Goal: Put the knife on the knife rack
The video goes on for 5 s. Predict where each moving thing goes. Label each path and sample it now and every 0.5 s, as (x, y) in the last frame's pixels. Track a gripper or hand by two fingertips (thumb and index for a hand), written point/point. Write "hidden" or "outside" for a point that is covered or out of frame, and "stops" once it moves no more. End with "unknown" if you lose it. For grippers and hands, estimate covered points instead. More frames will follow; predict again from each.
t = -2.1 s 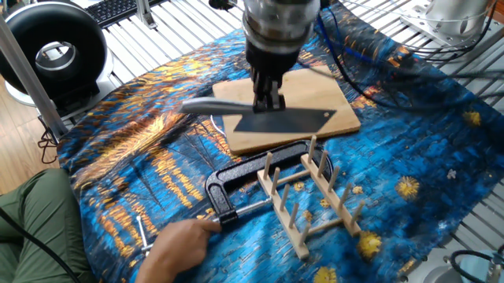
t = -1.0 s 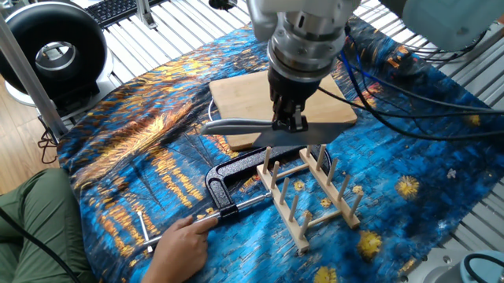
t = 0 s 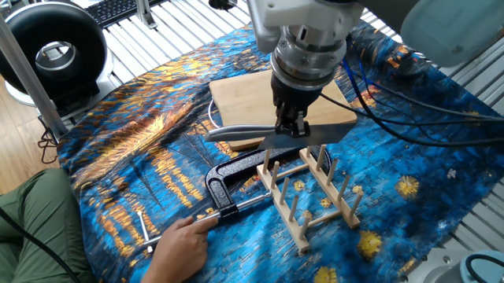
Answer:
steel kitchen knife: (288, 134) (285, 130) (282, 127) (279, 127) (276, 127) (275, 125) (282, 130) (291, 136) (287, 139) (286, 142) (285, 146)
black C-clamp: (243, 186) (243, 186) (243, 185) (243, 185) (243, 184) (242, 177) stops
human hand: (192, 219)/(218, 221) (193, 219)/(218, 221) (192, 219)/(217, 219) (190, 217)/(216, 215) (188, 216)/(214, 211) (171, 205)/(190, 199) (167, 202)/(187, 194) stops
gripper: (282, 131)/(282, 131) (282, 124)/(282, 124) (275, 123)/(275, 123) (272, 124)/(272, 123) (271, 124)/(271, 124) (268, 120)/(268, 120) (277, 126)/(277, 126) (286, 131)/(286, 130) (276, 135)/(275, 134) (276, 138)/(276, 137) (278, 140)/(278, 139)

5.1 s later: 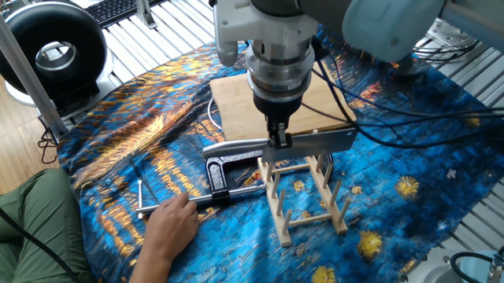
steel kitchen knife: (284, 146) (279, 154) (274, 162) (272, 165) (270, 168) (269, 172) (271, 177) (273, 184) (277, 187) stops
wooden peg rack: (302, 192) (302, 192) (302, 192) (302, 192) (302, 192) (302, 192) (307, 193) (312, 193) (315, 194) stops
black C-clamp: (242, 174) (242, 174) (242, 174) (242, 174) (242, 174) (242, 174) (244, 180) (246, 187) (248, 192) stops
human hand: (167, 202)/(187, 194) (169, 199)/(186, 194) (171, 197)/(186, 193) (171, 196)/(185, 193) (171, 195)/(184, 193) (171, 194)/(184, 193) (177, 207)/(193, 204) (184, 223)/(205, 218) (159, 202)/(180, 200) (171, 148)/(193, 145) (186, 120)/(210, 116)
gripper: (276, 144)/(276, 143) (269, 156)/(269, 155) (266, 160)/(266, 159) (265, 163)/(265, 163) (265, 165)/(265, 163) (265, 175)/(260, 153) (273, 166)/(269, 144) (298, 128)/(301, 106) (308, 90)/(319, 78) (305, 82)/(313, 75) (299, 79)/(307, 72)

